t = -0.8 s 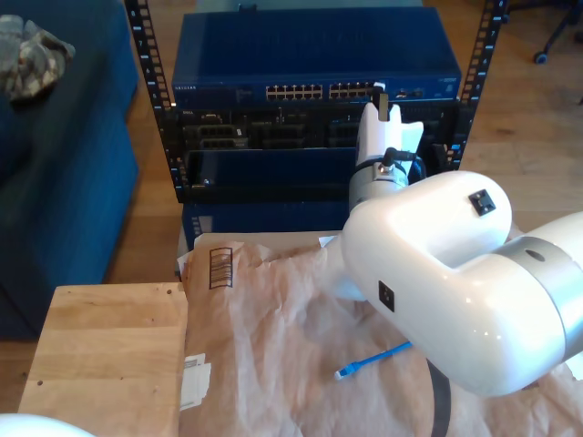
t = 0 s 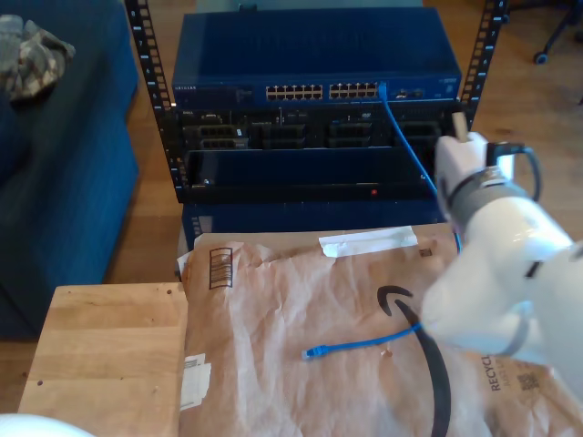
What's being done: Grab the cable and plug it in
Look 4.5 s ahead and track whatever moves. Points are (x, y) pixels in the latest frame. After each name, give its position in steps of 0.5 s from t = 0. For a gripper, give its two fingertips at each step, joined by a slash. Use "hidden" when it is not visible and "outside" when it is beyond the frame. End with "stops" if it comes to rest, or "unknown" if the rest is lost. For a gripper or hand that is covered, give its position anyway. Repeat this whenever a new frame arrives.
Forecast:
robot's right gripper: (447, 134)/(449, 176) outside outside outside outside outside outside stops

